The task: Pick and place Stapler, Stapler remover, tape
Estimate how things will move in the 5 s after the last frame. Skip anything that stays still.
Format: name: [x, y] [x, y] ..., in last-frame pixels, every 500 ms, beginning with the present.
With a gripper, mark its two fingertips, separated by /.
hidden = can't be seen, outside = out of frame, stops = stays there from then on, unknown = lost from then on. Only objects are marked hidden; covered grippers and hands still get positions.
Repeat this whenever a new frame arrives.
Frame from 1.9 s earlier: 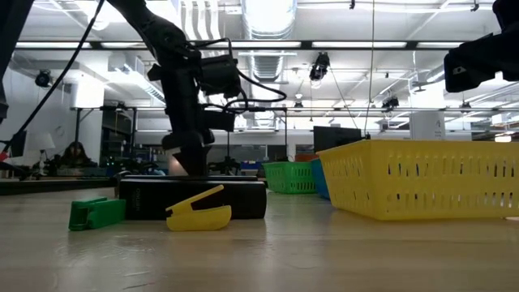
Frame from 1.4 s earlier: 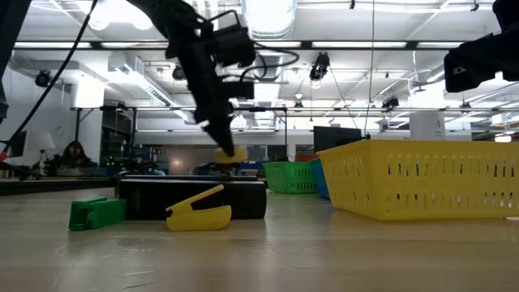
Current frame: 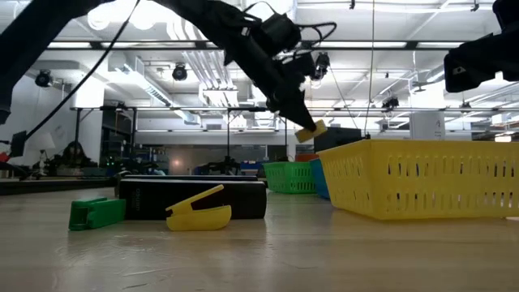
yellow tape roll: [311, 131] [307, 144] [306, 142] [309, 142] [309, 146] stops
robot's left gripper: [312, 130]/[313, 129] [310, 145]/[311, 145] [305, 141]/[306, 142] [310, 139]/[312, 139] [311, 140]/[312, 141] [295, 129]/[299, 129] [261, 139]/[261, 138] [247, 138]/[251, 134] [220, 161]/[226, 157] [207, 176]/[214, 174] [208, 180]/[213, 177]

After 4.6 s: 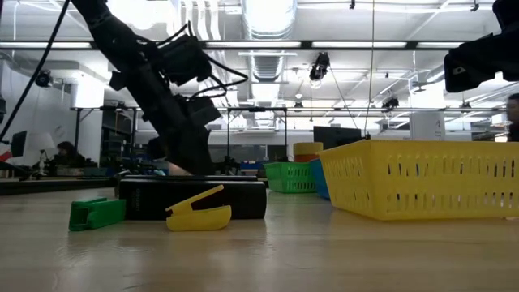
pale teal staple remover: hidden hidden hidden hidden hidden [267, 149] [308, 136] [341, 147] [344, 149] hidden hidden
robot's left gripper: [206, 179]/[213, 177] [210, 178]/[216, 176] [208, 180]/[214, 178] [208, 184]/[211, 184] [220, 176]/[221, 176] [256, 138]/[256, 138] [306, 130]/[307, 130] [336, 139]/[337, 139] [335, 143]/[336, 142] [337, 138]/[339, 135] [260, 132]/[262, 132]

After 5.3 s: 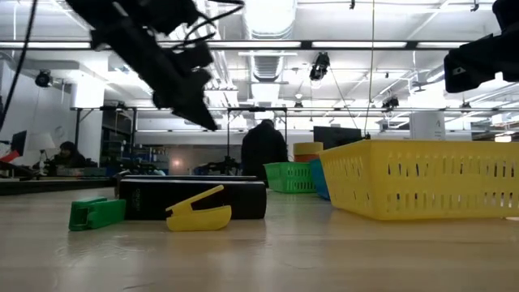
pale teal staple remover: hidden hidden hidden hidden hidden hidden hidden hidden hidden [209, 159] [261, 119]
robot's left gripper: [214, 129]/[215, 129] [198, 131]/[199, 131] [194, 136]/[195, 136] [179, 146]/[179, 151] [159, 161]/[157, 166] [159, 164]/[154, 173] [163, 173]/[158, 182] [162, 173]/[159, 178] [164, 171]/[164, 171] [209, 149]/[209, 149] [256, 104]/[256, 104]

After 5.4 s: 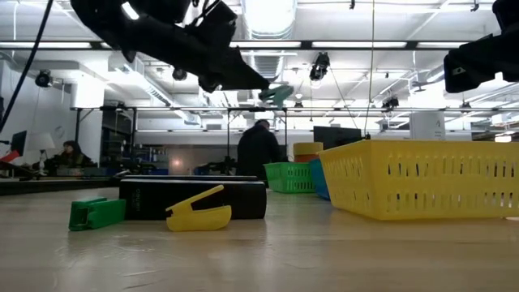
pale teal staple remover: [277, 95] [321, 105] [340, 136] hidden hidden hidden hidden hidden hidden hidden hidden
robot's left gripper: [269, 86]/[269, 86] [312, 97]/[313, 96] [331, 125]/[332, 125] [314, 114]/[316, 113] [220, 120]/[221, 119] [166, 144]/[165, 145] [126, 164]/[123, 165] [125, 175]/[119, 179] [123, 181]/[119, 184] [129, 180]/[126, 182] [139, 178]/[138, 178]

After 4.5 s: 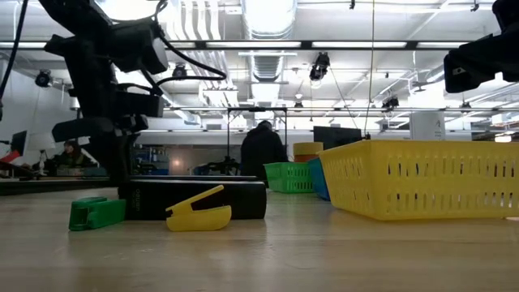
black staple remover: hidden hidden hidden [276, 99] [309, 111] [329, 118] hidden hidden hidden hidden hidden
robot's left gripper: [129, 180]/[126, 182] [139, 178]/[138, 178] [199, 143]/[199, 143] [274, 84]/[274, 83] [324, 101]/[324, 101] [325, 105]/[326, 104] [315, 108]/[317, 103] [241, 139]/[240, 134] [222, 157]/[219, 148] [219, 176]/[217, 169] [216, 195]/[212, 192]

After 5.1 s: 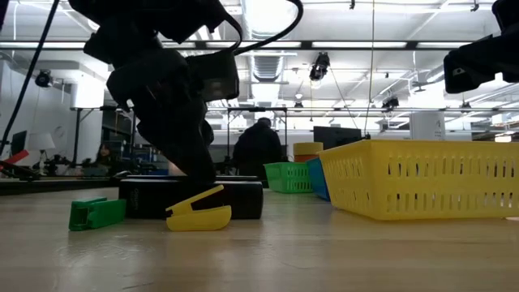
large black stapler: [191, 197] [199, 193] [214, 177] [224, 165] [233, 152] [246, 121] [269, 93] [297, 67] [345, 70] [387, 89] [388, 105]
robot's left gripper: [216, 195]/[213, 192] [221, 191]/[220, 191] [238, 175]/[237, 174] [247, 163]/[245, 162] [254, 151]/[253, 150] [269, 119]/[267, 117] [279, 99]/[277, 97] [306, 71]/[305, 69] [359, 60]/[361, 56] [386, 83]/[390, 80] [389, 106]/[393, 103]

